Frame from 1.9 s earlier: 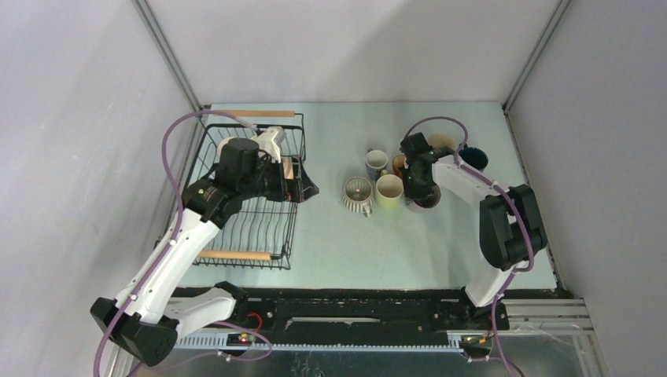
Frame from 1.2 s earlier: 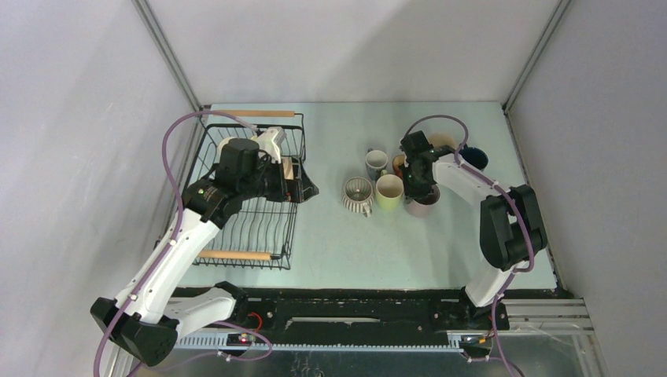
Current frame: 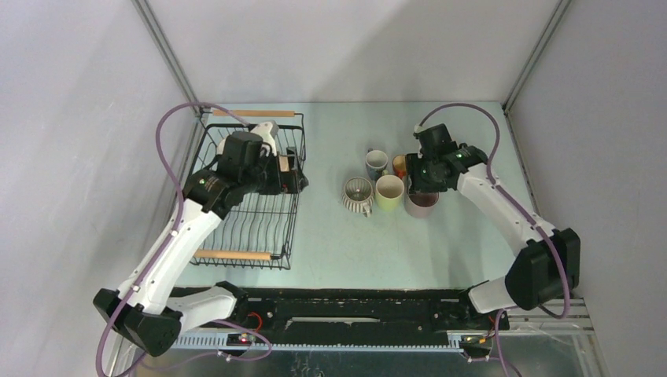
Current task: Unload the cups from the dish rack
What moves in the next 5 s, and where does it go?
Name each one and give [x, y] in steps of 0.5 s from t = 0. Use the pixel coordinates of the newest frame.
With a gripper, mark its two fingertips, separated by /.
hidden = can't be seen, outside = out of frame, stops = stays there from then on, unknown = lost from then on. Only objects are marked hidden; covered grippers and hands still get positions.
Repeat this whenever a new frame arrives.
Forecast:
robot's left gripper: [277, 182]/[306, 181] [244, 166]/[274, 154] [229, 149]/[255, 132] [240, 144]/[266, 133] [246, 152]/[272, 143] [249, 150]/[274, 143] [250, 149]/[272, 143] [248, 157]/[270, 150] stops
robot's right gripper: [409, 191]/[426, 190] [404, 185]/[431, 184] [400, 185]/[427, 183] [399, 186]/[426, 183] [398, 187]/[426, 184] [398, 187]/[426, 184] [398, 188]/[425, 185] stops

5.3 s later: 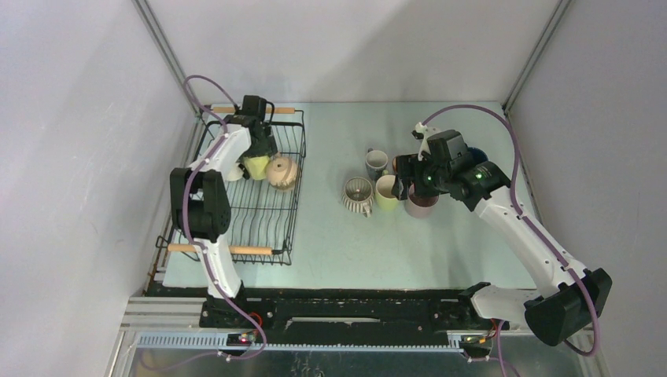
pale yellow mug: [256, 165] [254, 161] [253, 157] [257, 156] [264, 156] [275, 156] [290, 157] [301, 156] [308, 153] [318, 153] [327, 150]
robot's left gripper: [245, 160]/[268, 155] [241, 159]/[265, 153] [239, 151]/[263, 145] [242, 149]/[267, 143] [250, 151]/[276, 146] [259, 148]/[285, 142] [276, 151]/[302, 145] [288, 151]/[312, 143] [297, 147]/[319, 137] [309, 152]/[329, 140] [321, 150]/[337, 136]
robot's right gripper: [393, 192]/[420, 187] [392, 191]/[419, 187] [384, 189]/[410, 186] [367, 180]/[391, 179] [339, 171]/[360, 173] [318, 170]/[337, 172] [314, 167]/[330, 170] [313, 163]/[325, 167] [314, 155]/[323, 158] [318, 151]/[325, 154] [328, 152]/[330, 153]

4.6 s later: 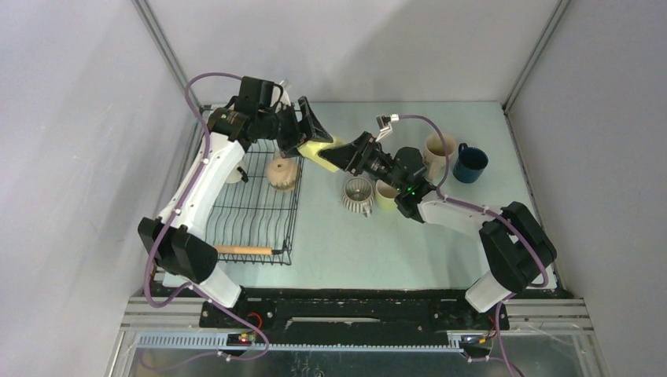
pale yellow mug: [321, 153] [330, 149] [338, 152] [346, 152] [369, 160] [404, 174] [428, 182] [443, 186] [458, 191] stops
robot's left gripper: [312, 152]/[332, 139] [324, 149]/[338, 134] [330, 153]/[341, 137] [332, 150]/[345, 131] [324, 151]/[340, 134] [306, 154]/[328, 146] [298, 176]/[325, 175] [295, 183]/[321, 184] [289, 182]/[316, 184] stops
robot's right gripper: [320, 152]/[326, 154] [330, 150]/[331, 151] [334, 154]/[336, 154] [345, 152]/[345, 152] [363, 161]/[363, 161] [401, 170]/[402, 170] [437, 175]/[439, 176] [464, 181]/[465, 182] [456, 184]/[457, 185] [451, 184]/[452, 185] [449, 186]/[450, 187]

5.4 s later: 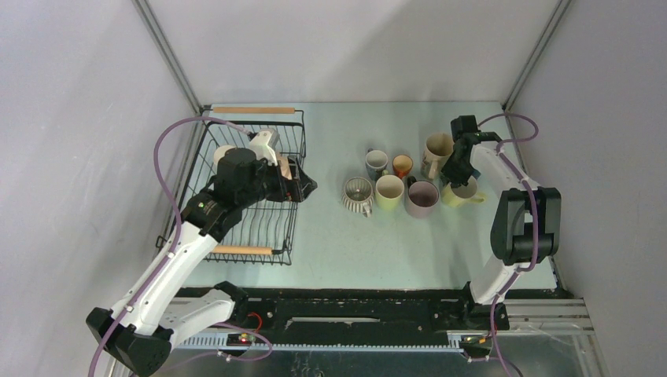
robot's left gripper: [288, 181]/[315, 183] [288, 183]/[315, 185] [288, 183]/[315, 185] [289, 183]/[316, 185] [282, 182]/[310, 182] [246, 178]/[277, 167] [226, 180]/[251, 162] [230, 181]/[251, 163] [235, 186]/[253, 170] [243, 179]/[250, 172] [246, 175]/[247, 173]
robot's right gripper: [446, 185]/[450, 186] [444, 180]/[450, 183] [440, 180]/[447, 184] [440, 177]/[450, 182] [437, 166]/[457, 176] [415, 161]/[445, 169] [407, 164]/[437, 170] [409, 170]/[439, 176] [410, 175]/[439, 180] stops

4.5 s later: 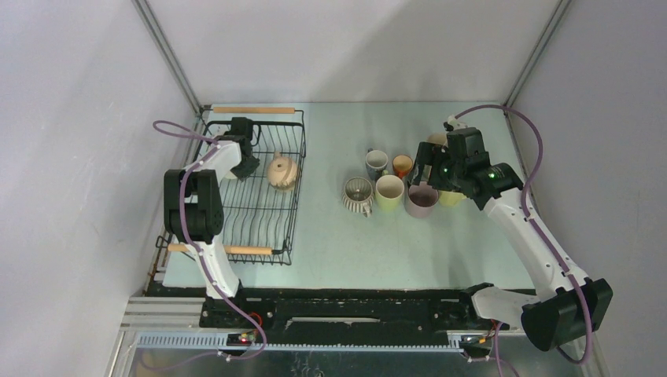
white mug with black handle: [230, 166] [233, 164] [235, 164] [238, 163] [237, 161] [237, 160] [234, 159] [233, 156] [235, 155] [236, 154] [243, 153]
robot's left gripper: [244, 178]/[249, 172] [246, 175]/[247, 173] [241, 163]/[242, 162] [241, 154]/[241, 154] [232, 169]/[255, 153] [223, 160]/[246, 145] [220, 159]/[243, 145] [218, 156]/[241, 142] [220, 154]/[243, 142] [220, 154]/[244, 141] [223, 150]/[248, 137]
robot's right gripper: [410, 177]/[440, 182] [410, 178]/[439, 183] [402, 176]/[431, 181] [397, 177]/[425, 181] [396, 177]/[424, 181] [398, 177]/[426, 181] [397, 176]/[424, 180] [396, 177]/[424, 181] [396, 177]/[423, 181] [387, 178]/[415, 181] [370, 173]/[396, 176]

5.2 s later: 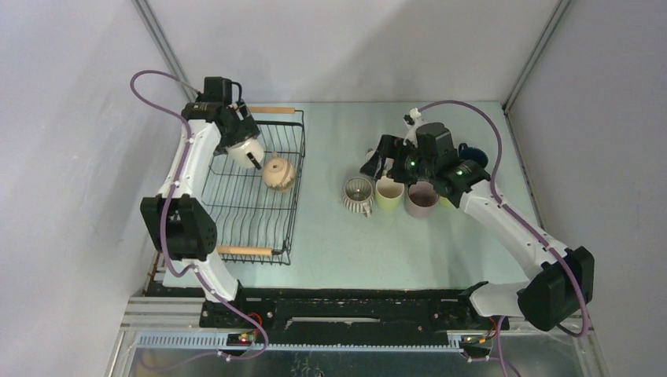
white mug with black handle: [246, 152] [255, 151] [268, 151] [279, 149] [290, 145] [300, 142] [309, 139] [316, 135] [329, 134] [350, 141] [374, 179]
robot's left gripper: [228, 150]/[254, 137] [237, 150]/[263, 136] [249, 149]/[275, 136] [260, 149]/[285, 135] [274, 149]/[296, 133] [287, 146]/[305, 129] [299, 145]/[309, 124] [306, 144]/[311, 121] [309, 138]/[311, 116] [307, 143]/[312, 125] [303, 170]/[320, 159]
robot's right gripper: [362, 170]/[386, 174] [333, 160]/[352, 164] [316, 154]/[331, 159] [306, 150]/[316, 155] [305, 143]/[310, 149] [308, 138]/[309, 144] [311, 134]/[311, 134] [316, 132]/[316, 133] [330, 130]/[330, 130] [350, 138]/[350, 138] [370, 175]/[371, 175]

